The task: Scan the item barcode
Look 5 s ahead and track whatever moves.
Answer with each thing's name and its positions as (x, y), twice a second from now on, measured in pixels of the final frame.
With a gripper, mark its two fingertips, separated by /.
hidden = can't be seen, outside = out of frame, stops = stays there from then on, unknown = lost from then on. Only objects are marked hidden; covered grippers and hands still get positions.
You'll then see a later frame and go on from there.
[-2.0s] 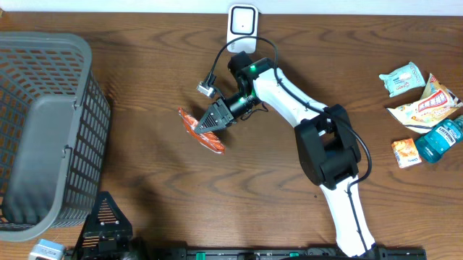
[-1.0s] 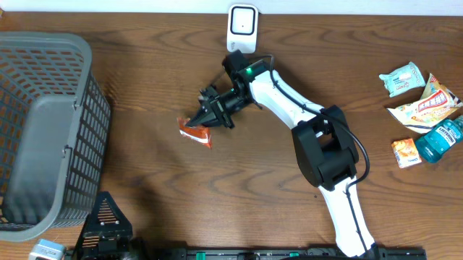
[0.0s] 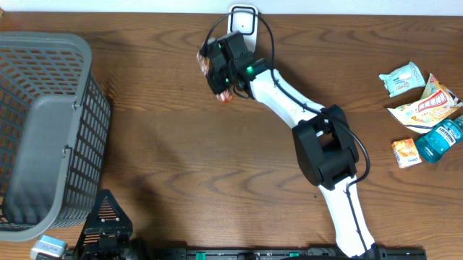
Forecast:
red candy bar: (214, 77) hidden hidden (258, 32) (266, 51) (266, 51) (254, 55) (263, 59) (323, 74) (392, 82) (399, 88)
robot's left gripper: (93, 213)/(105, 190) (87, 215)/(96, 189) (79, 220)/(83, 192) (78, 220)/(83, 192) (80, 220)/(82, 192) (81, 219)/(82, 192) (82, 220)/(83, 192) (82, 220)/(83, 192) (83, 219)/(85, 192) (84, 218)/(86, 191) (94, 213)/(100, 190)
robot's right gripper: (210, 71)/(210, 71) (229, 5)/(229, 5) outside outside (324, 33)/(324, 33) (277, 54)/(299, 55) (244, 57)/(273, 56) (260, 63)/(260, 63) (326, 86)/(326, 86) (393, 91)/(409, 93) (413, 33)/(457, 52)

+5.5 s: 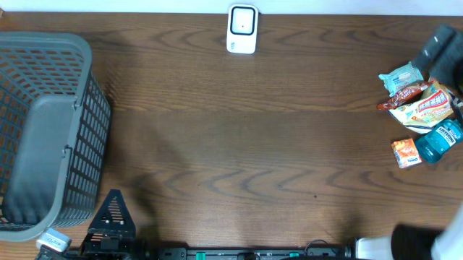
robot's left gripper: (105, 209)/(115, 190) (119, 228)/(129, 204) (123, 247)/(135, 218) stops
robot's right gripper: (431, 46)/outside outside outside (443, 216)/outside outside (410, 223)/outside (355, 208)/(410, 194) (337, 153)/(373, 152) (344, 149)/(372, 159) stops

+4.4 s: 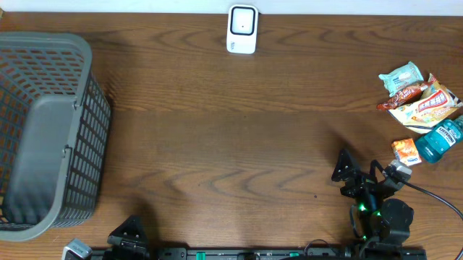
robot's left gripper: (123, 247)/(134, 218) (123, 247)/(134, 218) (123, 247)/(134, 218) (123, 247)/(134, 218) (123, 247)/(134, 218) (123, 247)/(134, 218) (123, 247)/(134, 218) (123, 247)/(134, 218) (123, 247)/(134, 218) (122, 247)/(133, 218) (107, 189)/(128, 171)
robot's right gripper: (345, 149)/(372, 160) (345, 149)/(373, 160) (348, 142)/(376, 150) (351, 142)/(379, 151) (353, 143)/(390, 151) stops

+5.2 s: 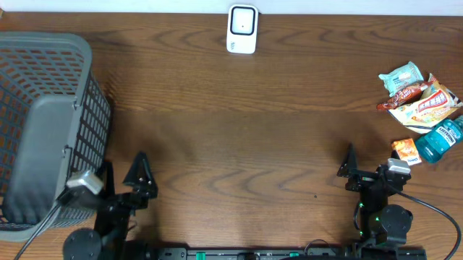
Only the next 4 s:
robot's left gripper: (110, 162)/(141, 154) (123, 146)/(162, 150) (129, 148)/(166, 153) (116, 151)/(153, 147) stops

